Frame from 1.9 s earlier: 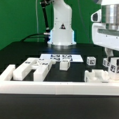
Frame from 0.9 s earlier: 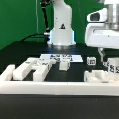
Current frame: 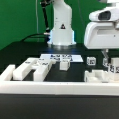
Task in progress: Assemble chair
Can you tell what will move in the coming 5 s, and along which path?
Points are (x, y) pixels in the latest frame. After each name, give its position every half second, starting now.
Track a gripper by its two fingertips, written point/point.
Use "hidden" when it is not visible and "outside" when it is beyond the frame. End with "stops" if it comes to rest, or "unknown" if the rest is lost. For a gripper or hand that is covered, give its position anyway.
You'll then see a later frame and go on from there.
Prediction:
gripper: (107, 63)/outside (113, 62)/outside (112, 62)/outside (112, 62)/outside (113, 62)/outside (108, 61)/outside (107, 61)/outside (107, 63)/outside (112, 63)/outside (111, 62)/outside (112, 63)/outside

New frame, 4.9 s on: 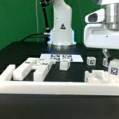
gripper: (112, 63)/outside (113, 62)/outside (113, 62)/outside (109, 62)/outside (107, 64)/outside (107, 64)/outside (112, 64)/outside (112, 64)/outside (112, 64)/outside (113, 63)/outside (114, 63)/outside

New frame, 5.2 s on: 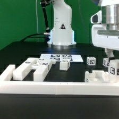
white chair leg: (115, 71) (115, 71) (115, 71) (115, 71) (115, 71) (115, 71) (113, 71) (107, 71) stops
white chair seat: (102, 79) (102, 79) (102, 79) (102, 79) (102, 79) (102, 79) (100, 78) (96, 78) stops
gripper: (114, 63)/outside (109, 63)/outside (108, 64)/outside (107, 65)/outside (108, 65)/outside (112, 64)/outside (108, 64)/(118, 64) (103, 64)/(113, 65) (98, 57)/outside (97, 56)/outside (93, 55)/(115, 55)

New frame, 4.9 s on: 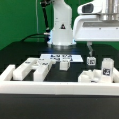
gripper: (95, 56)/(117, 56) (88, 53)/(110, 53) (79, 55)/(100, 54) (72, 55)/(92, 55) (63, 56)/(81, 56) (59, 57)/(77, 57) (54, 56)/(71, 56) (57, 57)/(74, 56) (58, 57)/(75, 56) (57, 59)/(74, 58) (55, 60)/(71, 60)

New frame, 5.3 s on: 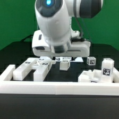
white chair leg: (65, 64) (65, 64) (65, 64) (64, 64) (64, 64) (69, 53) (69, 54) (68, 54) (69, 55) (71, 55) (73, 55)
gripper: (55, 59)/(71, 59) (56, 61)/(72, 62) (56, 64)/(72, 64) (59, 65)/(68, 65) (60, 65)/(67, 65) (65, 53)/(73, 53) (65, 56)/(73, 56) (65, 50)/(73, 49) (62, 51)/(71, 51) (61, 46)/(71, 46) (68, 45)/(77, 46)

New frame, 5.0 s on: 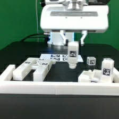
white chair leg: (73, 55) (80, 56) (82, 58) (84, 60) (86, 62) (86, 65) (86, 66) stops
gripper: (68, 45)/(77, 46) (73, 46)/(83, 46) (79, 50)/(89, 50) (78, 48)/(88, 49) (81, 52)/(91, 52) (82, 55)/(91, 55) (82, 57)/(91, 57) (78, 57)/(95, 58) (76, 57)/(97, 58) (75, 51)/(97, 51) (75, 54)/(96, 54)

